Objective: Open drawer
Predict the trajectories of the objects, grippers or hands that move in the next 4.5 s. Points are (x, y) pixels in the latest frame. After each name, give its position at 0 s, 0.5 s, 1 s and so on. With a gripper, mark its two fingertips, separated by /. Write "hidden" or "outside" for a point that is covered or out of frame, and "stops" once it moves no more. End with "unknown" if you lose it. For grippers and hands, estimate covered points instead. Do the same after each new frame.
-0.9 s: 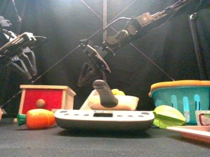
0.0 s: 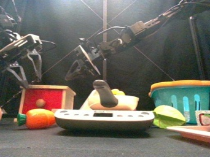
red-fronted wooden drawer: (43, 103) (42, 103) (42, 103) (41, 104) (40, 104) (39, 103) (34, 103) (31, 103) stops
robot's left gripper: (26, 88)/(42, 78) (30, 95)/(48, 88) (32, 100)/(51, 94) (32, 103)/(51, 98) (33, 105)/(48, 102) (29, 106)/(45, 103) (19, 107)/(36, 103) (13, 106)/(32, 101) (9, 106)/(29, 101) (7, 106)/(32, 99)
robot's right gripper: (67, 74)/(68, 75) (64, 80)/(65, 81) (64, 86)/(65, 87) stops

